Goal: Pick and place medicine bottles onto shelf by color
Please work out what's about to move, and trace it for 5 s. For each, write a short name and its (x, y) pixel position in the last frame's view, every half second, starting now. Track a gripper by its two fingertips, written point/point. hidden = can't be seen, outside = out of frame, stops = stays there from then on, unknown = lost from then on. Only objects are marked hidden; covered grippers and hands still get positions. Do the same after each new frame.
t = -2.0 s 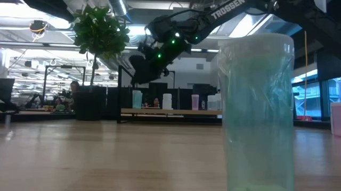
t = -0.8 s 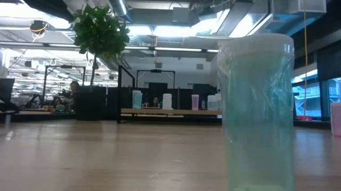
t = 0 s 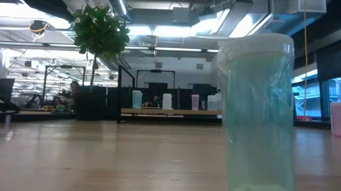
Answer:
green medicine bottle with white cap: (258, 117) (258, 117) (258, 117) (258, 117) (258, 117) (258, 117) (262, 116) (263, 116) (272, 116) (223, 121) (178, 96)
robot's left gripper: (72, 19)/(65, 9) (63, 16)/(48, 4) (58, 12)/outside (58, 10)/outside (55, 9)/outside (55, 9)/outside (55, 8)/outside (55, 7)/outside stops
robot's right gripper: outside outside outside outside/(201, 14) outside/(210, 1) outside/(211, 7) outside/(219, 60) outside/(208, 126) outside/(219, 122) (233, 125)/(191, 122) (129, 69)/(127, 74)

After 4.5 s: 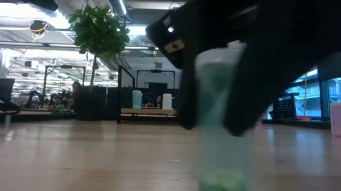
green medicine bottle with white cap: (223, 121) (178, 96) (132, 72) (133, 75) (131, 105) (131, 114) stops
robot's left gripper: (54, 7)/outside (54, 7)/outside (54, 7)/outside (54, 8)/outside (54, 8)/outside (54, 8)/outside (55, 8)/outside (55, 8)/outside (55, 8)/outside (56, 8)/outside (81, 51)/(76, 46)
robot's right gripper: (233, 125)/(191, 122) (129, 69)/(127, 74) (124, 67)/(128, 70) (126, 72)/(131, 74) (122, 102)/(127, 103) (123, 113)/(128, 113) (122, 113)/(128, 113) (120, 112)/(129, 112) (119, 95)/(129, 97) (126, 63)/(135, 64) (153, 17)/(160, 20)

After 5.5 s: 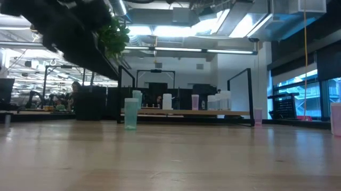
green medicine bottle with white cap: (131, 114) (131, 114) (131, 114) (132, 111) (135, 102) (134, 83) (131, 84) (136, 89) (132, 93) stops
robot's left gripper: (120, 79)/(116, 78) (132, 101)/(131, 103) (134, 107)/(134, 109) (134, 107)/(134, 109) (134, 107)/(134, 108) (134, 78)/(136, 77) (132, 79)/(134, 79) (138, 84)/(141, 84) (132, 89)/(135, 90) stops
robot's right gripper: outside/(169, 3) outside/(171, 4) outside/(171, 4) outside/(171, 5) outside/(171, 5) (166, 1)/(175, 4) stops

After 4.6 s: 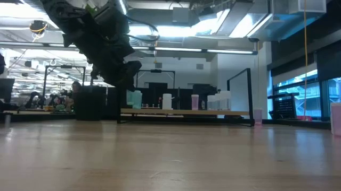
robot's left gripper: (130, 90)/(134, 90) (131, 90)/(134, 91) (131, 90)/(134, 91) (131, 94)/(135, 94) (133, 94)/(136, 94) (131, 93)/(137, 94) (130, 93)/(138, 93) (129, 93)/(138, 93) (129, 92)/(138, 92) (133, 88)/(142, 88) (133, 86)/(142, 87)
robot's right gripper: (166, 1)/(177, 3) (164, 1)/(175, 4) outside/(170, 6) outside/(170, 5) outside/(165, 1) stops

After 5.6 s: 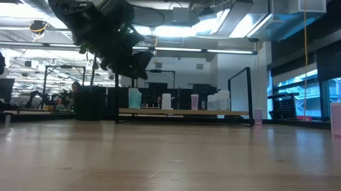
robot's left gripper: (138, 78)/(147, 78) (134, 65)/(142, 65) (122, 48)/(126, 45) (89, 36)/(84, 28) (83, 26)/(77, 17) (88, 28)/(84, 20) (96, 33)/(94, 27) (104, 40)/(106, 35) (106, 44)/(108, 40) stops
robot's right gripper: outside/(165, 1) outside/(164, 0) outside outside outside/(184, 6) (225, 15)/(231, 21) (283, 4)/(279, 13) (316, 28)/(336, 31) (325, 41)/outside outside (329, 102)/outside

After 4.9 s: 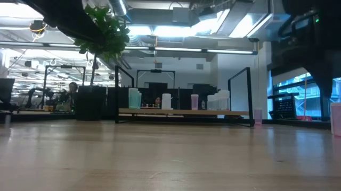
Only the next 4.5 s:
pink medicine bottle with white cap: (339, 119) (339, 119) (339, 119) (339, 119) (339, 119) (320, 119) stops
robot's right gripper: (331, 97)/outside (333, 110)/outside (331, 110)/outside (330, 127)/outside (334, 125)/outside (327, 126)/(336, 126) (316, 128)/(318, 128) (300, 80)/(301, 80) (300, 72)/(306, 71) (301, 76)/(308, 76)

